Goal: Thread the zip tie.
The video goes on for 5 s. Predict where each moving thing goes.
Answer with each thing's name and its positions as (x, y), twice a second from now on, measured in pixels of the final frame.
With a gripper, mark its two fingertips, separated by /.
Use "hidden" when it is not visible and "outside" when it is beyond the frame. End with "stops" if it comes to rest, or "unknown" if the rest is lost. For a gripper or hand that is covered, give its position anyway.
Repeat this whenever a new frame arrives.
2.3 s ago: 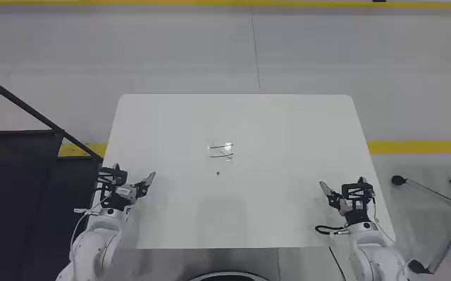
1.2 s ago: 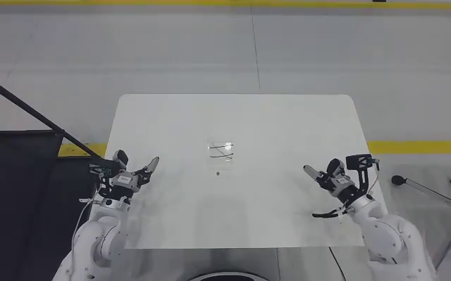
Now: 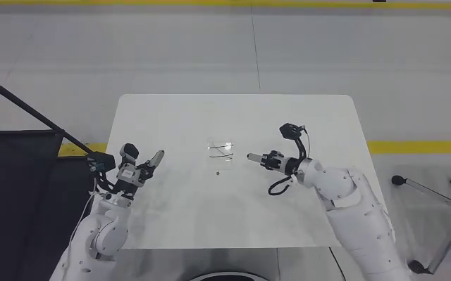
black zip tie: (222, 156) (222, 156) (222, 156) (221, 155) (220, 154) (222, 159) (224, 167) (221, 168) (218, 169) stops
robot's left gripper: (127, 144)/(163, 152) (128, 145)/(163, 152) (128, 145)/(163, 152) (128, 145)/(163, 152) (128, 145)/(163, 152) (129, 144)/(164, 152) (151, 138)/(177, 165) (154, 139)/(179, 167) (200, 152)/(208, 188) (206, 154)/(212, 190) (215, 158)/(221, 179)
robot's right gripper: (246, 156)/(270, 158) (227, 149)/(252, 150) (225, 150)/(239, 151) (225, 151)/(235, 152) (228, 152)/(230, 152) (231, 146)/(232, 146) (232, 160)/(232, 160) (230, 160)/(230, 160) (223, 160)/(223, 160) stops

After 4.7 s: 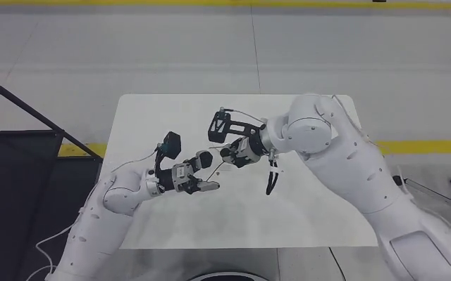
black zip tie: (216, 169) (215, 171) (215, 173) (210, 163) (202, 148) (203, 144) (209, 142) (214, 142) stops
robot's left gripper: (208, 154)/(216, 188) (219, 161)/(223, 176) (222, 165)/(224, 169) (218, 156)/(218, 157) (204, 136)/(204, 136) (201, 131)/(201, 131) (212, 132)/(212, 132) stops
robot's right gripper: (222, 160)/(222, 160) (222, 161)/(223, 161) (221, 161)/(221, 161) (219, 162)/(225, 148) (217, 167)/(239, 137) (215, 161)/(236, 142) (209, 160)/(224, 148) (210, 155)/(219, 149) (213, 152)/(213, 152) stops

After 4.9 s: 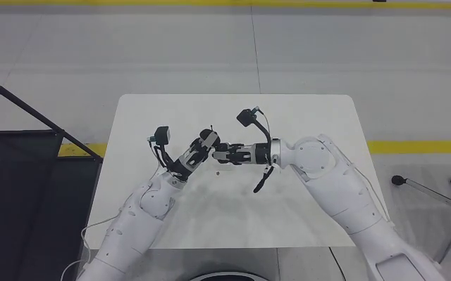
black zip tie: (214, 142) (214, 142) (215, 143) (214, 145) (214, 146) (206, 143) (177, 144) (172, 145) (174, 146) stops
robot's left gripper: (214, 131)/(214, 131) (214, 132)/(214, 132) (210, 129)/(213, 137) (212, 131)/(213, 135) (212, 132)/(212, 134) (207, 130)/(207, 131) (171, 131)/(171, 132) (166, 132)/(166, 132) (168, 135)/(168, 135) stops
robot's right gripper: (210, 155)/(214, 152) (212, 155)/(213, 155) (214, 157)/(214, 157) (213, 159)/(213, 159) (213, 159)/(213, 159) (214, 158)/(216, 157) (217, 150)/(243, 144) (218, 148)/(244, 145) (221, 143)/(244, 147) (224, 143)/(235, 145) (228, 143)/(228, 143)

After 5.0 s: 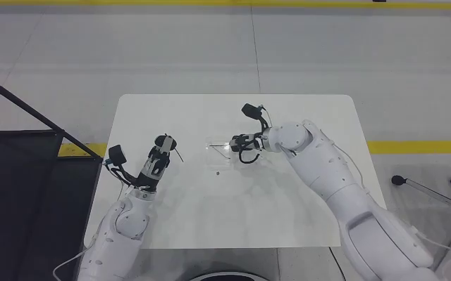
black zip tie: (221, 145) (228, 137) (223, 123) (223, 123) (218, 123) (211, 129) (199, 131) (190, 134) stops
robot's right gripper: (228, 143)/(228, 143) (230, 134)/(231, 134) (228, 122)/(229, 122) (229, 122)/(229, 122) (230, 122)/(230, 123) (224, 128)/(224, 128) (210, 131)/(210, 131) (202, 132)/(202, 133) stops

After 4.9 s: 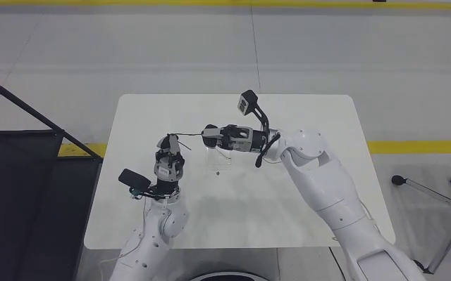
robot's right gripper: (201, 132)/(201, 132) (199, 133)/(199, 133) (196, 140)/(196, 140) (196, 135)/(197, 135) (198, 133)/(198, 133) (192, 142)/(192, 142) (194, 137)/(194, 137) (193, 132)/(193, 133) (195, 132)/(195, 132) (191, 137)/(191, 137) (192, 136)/(192, 136)

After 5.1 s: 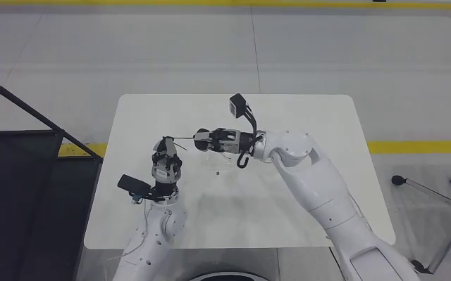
black zip tie: (175, 143) (175, 144) (178, 146) (180, 147) (183, 148) (181, 148) (178, 147) stops
robot's left gripper: (165, 135)/(166, 136) (166, 136)/(166, 137) (168, 137)/(168, 138) (172, 139)/(172, 139) (177, 140)/(177, 140) (173, 140)/(174, 140) (169, 139)/(170, 139) (166, 138)/(167, 138) (165, 137)/(165, 137) (168, 138)/(168, 138) (168, 138)/(169, 138)
robot's right gripper: (192, 136)/(192, 136) (191, 139)/(191, 139) (189, 144)/(189, 144) (193, 133)/(193, 133) (193, 135)/(193, 135) (191, 136)/(191, 136) (192, 135)/(193, 146) (192, 137)/(194, 148) (197, 132)/(198, 149) (187, 139)/(190, 149) (186, 141)/(188, 148)

